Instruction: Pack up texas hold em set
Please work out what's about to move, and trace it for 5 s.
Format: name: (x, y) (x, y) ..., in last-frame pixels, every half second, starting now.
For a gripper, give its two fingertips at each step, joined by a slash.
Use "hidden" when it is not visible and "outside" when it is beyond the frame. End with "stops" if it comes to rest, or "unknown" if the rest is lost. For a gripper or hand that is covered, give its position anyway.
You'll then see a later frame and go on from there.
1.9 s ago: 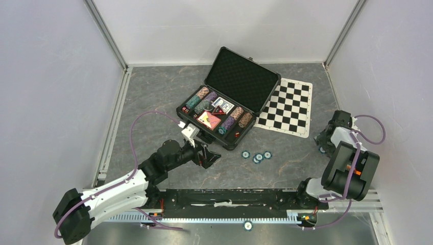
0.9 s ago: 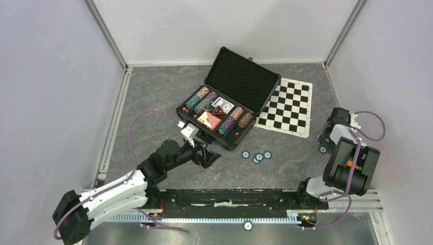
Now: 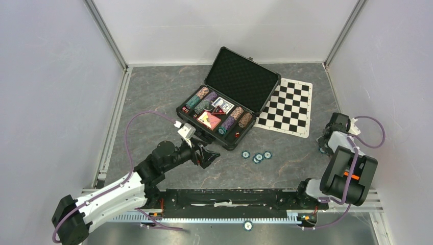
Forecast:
teal poker chip: (323, 150) (322, 149) (321, 148) (306, 148) (283, 152) (274, 155) stops
right gripper: (317, 140)/(325, 154) (318, 139)/(326, 152) (319, 139)/(326, 151) (305, 141)/(313, 151) (279, 144)/(288, 153) (268, 145)/(278, 152) (270, 143)/(279, 150) (270, 143)/(278, 149) (266, 148)/(275, 154) (265, 150)/(275, 158) (267, 152)/(276, 158)

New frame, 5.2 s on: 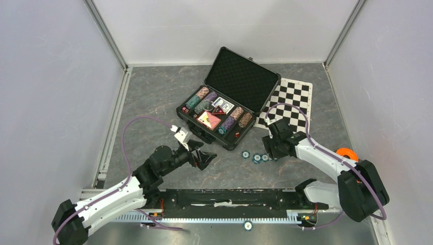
teal poker chip: (275, 157) (275, 157) (275, 157) (275, 158) (274, 157) (271, 155) (266, 151) (256, 144) (241, 134) (237, 132) (234, 131)
left gripper: (216, 155)/(202, 169) (217, 156)/(201, 171) (217, 156)/(201, 171) (216, 156)/(201, 171) (218, 157)/(203, 171) (219, 157)/(204, 171) (220, 150)/(206, 162) (226, 133)/(213, 141) (238, 124)/(223, 130) (236, 127)/(227, 132) (234, 129)/(230, 133)
right gripper: (268, 153)/(276, 159) (269, 154)/(276, 159) (271, 154)/(277, 158) (271, 154)/(277, 158) (271, 154)/(276, 158) (268, 152)/(273, 156) (264, 149)/(269, 153) (254, 142)/(259, 146) (241, 132)/(245, 138) (238, 131)/(241, 137) (235, 130)/(240, 138)

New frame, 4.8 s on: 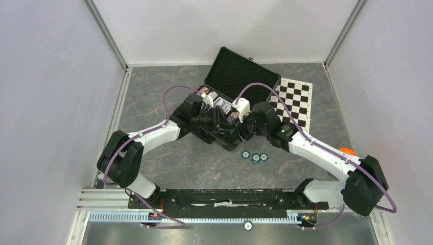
teal poker chip: (235, 131) (231, 132) (221, 135) hidden hidden hidden hidden hidden hidden hidden hidden
left gripper: (234, 129)/(230, 133) (231, 130)/(228, 134) (222, 133)/(219, 138) (218, 134)/(215, 138) (219, 131)/(216, 135) (219, 126)/(216, 130) (218, 122)/(215, 127) (216, 121)/(213, 125) (207, 116)/(204, 120) stops
right gripper: (236, 130)/(239, 137) (238, 130)/(243, 141) (253, 131)/(256, 143) (262, 132)/(265, 145) (264, 133)/(267, 146) (264, 133)/(266, 146) (263, 134)/(265, 147) (261, 134)/(264, 148) stops

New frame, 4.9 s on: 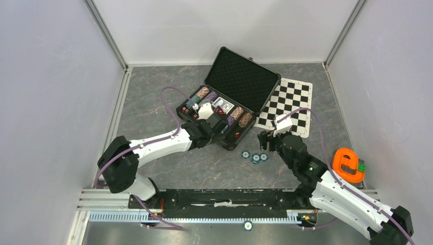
left gripper: (210, 116)/(206, 119) (210, 114)/(206, 118) (210, 115)/(205, 120) (211, 116)/(205, 122) (214, 115)/(209, 122) (216, 116)/(211, 126) (209, 123)/(208, 139) (207, 126)/(207, 145) stops
right gripper: (258, 135)/(262, 150) (259, 135)/(262, 150) (259, 135)/(262, 150) (259, 135)/(263, 150) (260, 136)/(263, 150) (259, 137)/(264, 152) (255, 144)/(262, 160) (251, 149)/(259, 166) (247, 151)/(255, 169) (244, 150)/(251, 167) (243, 151)/(252, 166)

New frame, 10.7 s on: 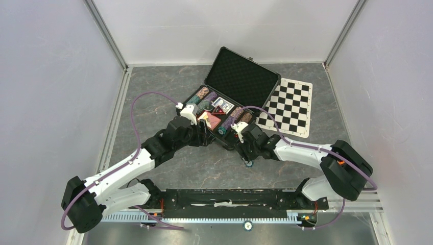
teal poker chip: hidden hidden (246, 152) (245, 151) (239, 147) (233, 143) (230, 142) (217, 136) hidden hidden hidden
left gripper: (205, 122)/(206, 146) (205, 122)/(206, 146) (206, 123)/(207, 146) (209, 124)/(209, 145) (222, 128)/(216, 141) (230, 133)/(222, 139) (230, 136)/(225, 141) (218, 133)/(215, 138) (208, 127)/(205, 132) (209, 123)/(206, 128) (211, 120)/(208, 124)
right gripper: (240, 153)/(247, 162) (241, 155)/(247, 161) (243, 151)/(248, 156) (242, 149)/(248, 153) (237, 144)/(242, 150) (233, 142)/(239, 150) (230, 142)/(239, 154) (238, 143)/(246, 156) (249, 142)/(256, 156) (254, 141)/(259, 156) (254, 140)/(259, 156)

